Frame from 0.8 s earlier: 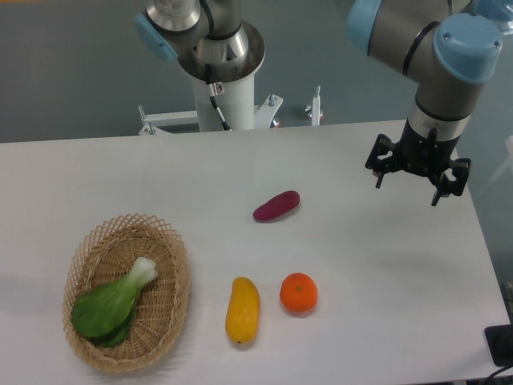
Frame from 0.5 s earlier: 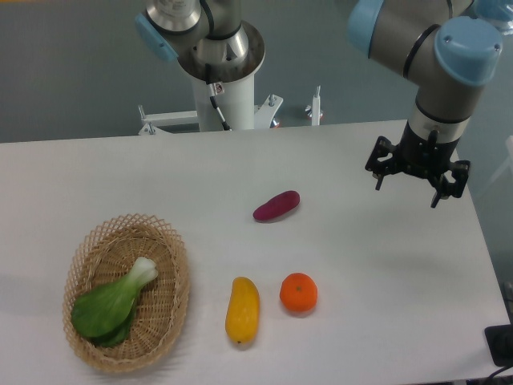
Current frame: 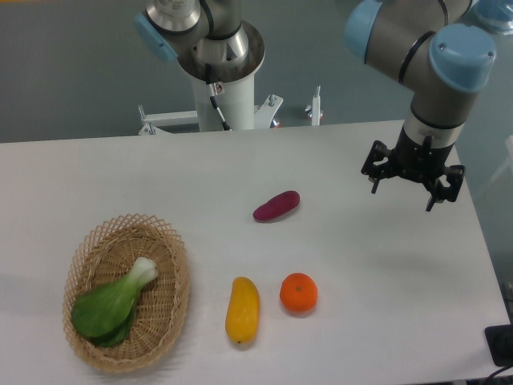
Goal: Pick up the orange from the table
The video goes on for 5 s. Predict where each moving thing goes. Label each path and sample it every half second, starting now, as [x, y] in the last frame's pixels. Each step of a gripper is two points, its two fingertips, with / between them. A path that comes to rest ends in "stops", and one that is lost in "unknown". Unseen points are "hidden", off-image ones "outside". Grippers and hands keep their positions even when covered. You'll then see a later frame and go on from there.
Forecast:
orange: [298, 293] [298, 293] [298, 293] [298, 293] [298, 293] [300, 293] [303, 294] [307, 294] [321, 280] [349, 247] [376, 214]
gripper: [428, 206]/[377, 190] [407, 229]/[358, 213] [361, 271]/[313, 260] [334, 289]/[289, 280] [323, 291]/[280, 283] [324, 297]/[281, 289] [323, 297]/[287, 290] [320, 296]/[289, 290] [338, 298]/[304, 292] [375, 250]/[335, 241] [397, 220]/[356, 207]

